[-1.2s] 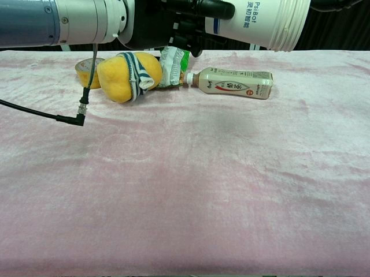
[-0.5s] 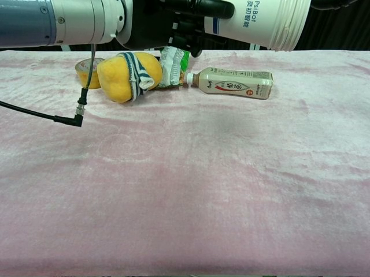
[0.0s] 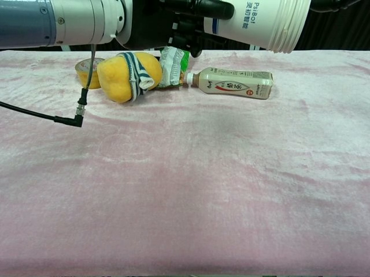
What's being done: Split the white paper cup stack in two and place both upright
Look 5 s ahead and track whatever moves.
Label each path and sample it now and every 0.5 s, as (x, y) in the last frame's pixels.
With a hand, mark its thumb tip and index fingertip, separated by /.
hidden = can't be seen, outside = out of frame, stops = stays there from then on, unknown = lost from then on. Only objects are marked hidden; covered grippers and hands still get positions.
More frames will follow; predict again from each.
white paper cup stack: (245, 20) (245, 20) (234, 13) (193, 8) (159, 18) (130, 52) (94, 83) (77, 105) (74, 112) (82, 123) (87, 129)
white paper cup stack: (263, 21) (262, 22) (277, 17) (323, 12) (343, 32) (344, 77) (329, 112) (313, 136) (306, 146) (305, 150) (299, 155)
left robot hand: (232, 11)/(227, 27) (232, 12)/(226, 28) (220, 2)/(215, 20) (176, 0)/(176, 14) (142, 9)/(145, 14) (114, 52)/(124, 31) (82, 86)/(103, 64) (65, 107)/(86, 86) (63, 113)/(82, 92) (62, 122)/(83, 98) (61, 128)/(87, 100)
right robot hand: (296, 4)/(290, 0) (295, 5)/(290, 0) (311, 0)/(304, 0) (357, 0)/(349, 0) outside (365, 49)/(363, 45) (337, 89)/(335, 85) (312, 116)/(312, 112) (303, 128)/(304, 124) (301, 133)/(302, 128) (300, 131)/(275, 108)

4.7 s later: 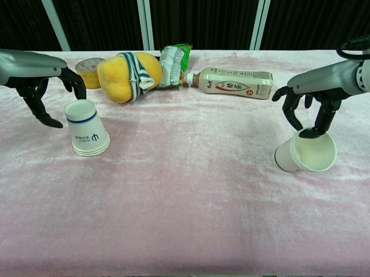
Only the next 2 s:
white paper cup stack: (305, 151) (296, 155) (290, 147) (284, 143) (284, 143)
left robot hand: (62, 126)/(83, 99) (61, 125)/(88, 96) (53, 102)/(81, 69) (29, 73)/(61, 31) outside
right robot hand: (300, 135)/(301, 130) (301, 126)/(268, 97) (307, 114)/(272, 83) outside outside

